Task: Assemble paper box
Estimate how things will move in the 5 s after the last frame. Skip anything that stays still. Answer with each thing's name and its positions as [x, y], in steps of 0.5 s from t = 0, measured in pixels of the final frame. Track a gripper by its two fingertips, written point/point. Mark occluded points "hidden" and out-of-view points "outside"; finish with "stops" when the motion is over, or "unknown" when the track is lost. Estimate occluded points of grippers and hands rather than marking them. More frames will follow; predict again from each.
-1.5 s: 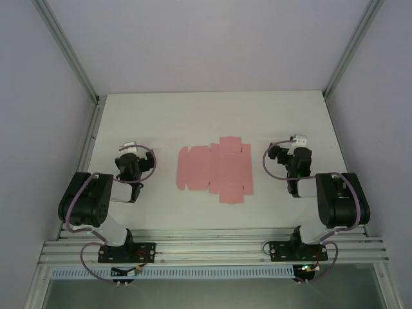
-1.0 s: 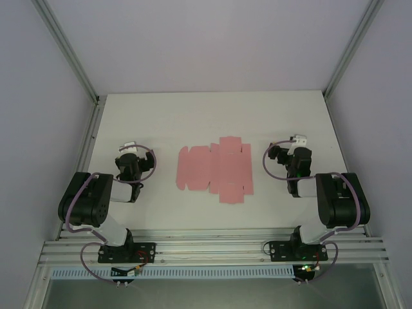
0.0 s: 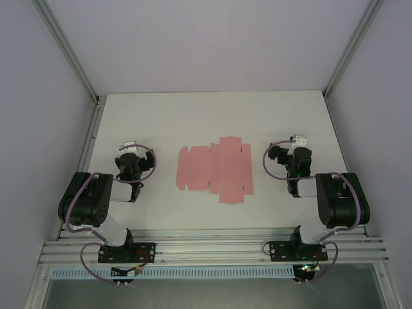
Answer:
pink paper box: [217, 169] [217, 169] [217, 169] [218, 169] [219, 168] [221, 168] [223, 163] [222, 161] [221, 159] [223, 150] [224, 145]
robot's left gripper: [125, 152]/[146, 148] [131, 133]/[153, 129] [164, 152]/[182, 148] [169, 169]/[187, 164] [176, 170]/[193, 165] [186, 172]/[202, 166] [190, 157]/[199, 150] [195, 153]/[201, 149] [193, 151]/[194, 151] [192, 145]/[192, 145] [194, 145]/[194, 145]
robot's right gripper: [278, 142]/[299, 146] [276, 122]/[298, 127] [231, 147]/[245, 150] [230, 158]/[243, 161] [229, 158]/[243, 162] [229, 157]/[243, 161] [231, 155]/[244, 159] [231, 155]/[244, 159] [231, 157]/[245, 161] [253, 152]/[266, 159] [249, 149]/[253, 151]

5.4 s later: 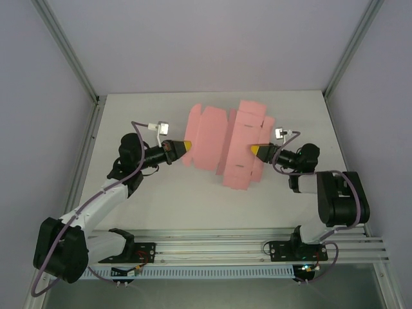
pink paper box: [228, 142] [226, 138] [224, 136] [207, 180] [225, 185] [221, 177] [220, 179] [219, 180] [217, 180] stops
robot's left gripper: [190, 141]/[190, 141] [186, 138]/[186, 138] [169, 142]/[182, 142] [129, 137]/[152, 130] [167, 137]/[185, 141] [191, 136]/[196, 140] [195, 145]/[198, 148] [201, 145]/[203, 147] [203, 145]/[206, 147] [208, 145]/[211, 147] [212, 146]/[217, 148]
robot's right gripper: [252, 145]/[254, 142] [252, 149]/[254, 147] [254, 146]/[254, 146] [233, 167]/[233, 166] [238, 155]/[238, 154] [233, 153]/[232, 152] stops

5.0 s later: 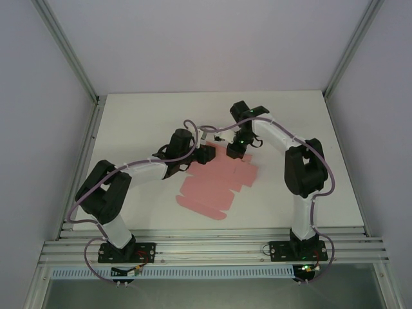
pink paper box: [216, 180] [214, 172] [215, 171] [214, 170] [214, 168] [214, 168] [215, 169] [217, 173] [217, 162] stops
robot's left gripper: [212, 146]/[217, 148] [178, 147]/[199, 152] [171, 159]/[180, 157] [185, 152]/[188, 151] [187, 150]/[187, 150] [189, 151]/[189, 151] [201, 158]/[201, 158] [210, 163]/[210, 163] [204, 153]/[223, 167] [145, 146]/[169, 141] [141, 156]/[161, 147]
robot's right gripper: [230, 154]/[230, 154] [232, 148]/[232, 147] [236, 147]/[236, 147] [234, 148]/[234, 148] [235, 147]/[235, 147] [240, 147]/[240, 147] [237, 148]/[238, 148] [236, 152]/[236, 152] [236, 142]/[236, 142] [230, 141]/[230, 140] [224, 138]/[224, 138]

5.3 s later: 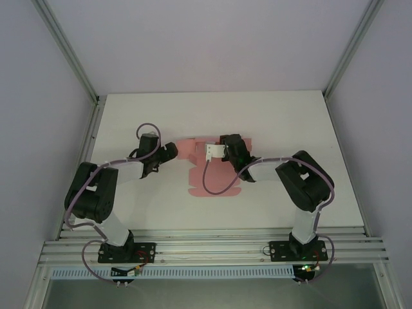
robot's left gripper: [156, 152]/[172, 146] [151, 145]/[166, 138] [176, 145]/[184, 143] [193, 150]/[199, 151] [193, 150]/[200, 152] [197, 152]/[203, 154] [196, 152]/[203, 155] [196, 150]/[201, 152] [195, 151]/[195, 151] [193, 148]/[194, 148] [190, 147]/[195, 147]
robot's right gripper: [223, 136]/[223, 136] [224, 137]/[224, 136] [224, 137]/[224, 137] [225, 137]/[225, 137] [226, 138]/[226, 137] [226, 138]/[226, 138] [225, 141]/[225, 141] stops

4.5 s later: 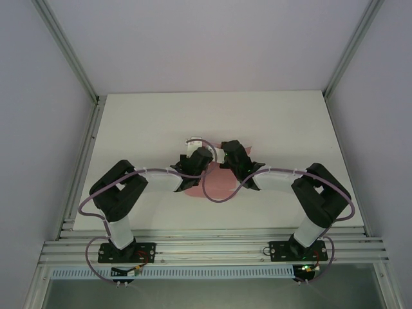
pink paper box: [216, 169] [215, 169] [214, 169] [210, 165] [209, 158] [208, 153] [210, 153] [211, 152] [214, 146] [214, 139] [215, 138]
robot's left gripper: [193, 148]/[194, 148] [190, 147]/[195, 147] [188, 150]/[195, 151] [186, 148]/[187, 148] [183, 142]/[184, 142] [184, 138]/[185, 138] [186, 138]/[187, 138] [185, 140]/[186, 140] [189, 134]/[190, 134] [189, 132]/[190, 131] [189, 130]/[190, 130]
robot's right gripper: [223, 144]/[224, 144] [223, 143]/[223, 143] [222, 145]/[222, 145] [219, 151]/[226, 135] [244, 110]/[271, 105] [229, 125]/[241, 132] [223, 119]/[229, 126] [223, 127]/[224, 127] [220, 122]/[221, 122] [210, 120]/[210, 121] [213, 121]/[213, 125]

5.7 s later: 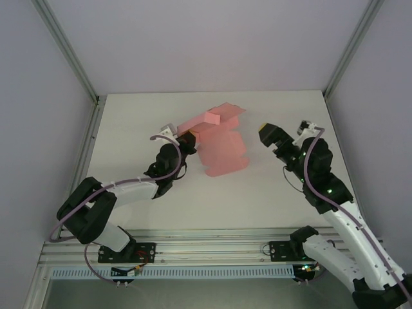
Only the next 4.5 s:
pink paper box: [216, 138] [218, 141] [220, 144] [221, 146] [220, 147] [220, 149] [223, 160] [223, 165] [221, 167] [220, 167]
robot's left gripper: [188, 129]/[189, 129] [193, 130]/[194, 130] [196, 131]/[196, 131] [198, 133]/[198, 132] [195, 134]/[196, 133] [195, 135]/[196, 135] [201, 141]/[202, 141] [203, 145]/[204, 145] stops
robot's right gripper: [266, 123]/[280, 135] [248, 129]/[261, 137] [239, 131]/[244, 135] [235, 132]/[240, 134] [231, 132]/[236, 134] [240, 133]/[252, 135] [271, 133]/[294, 134] [254, 137]/[269, 132] [243, 146]/[251, 140] [231, 150]/[238, 143]

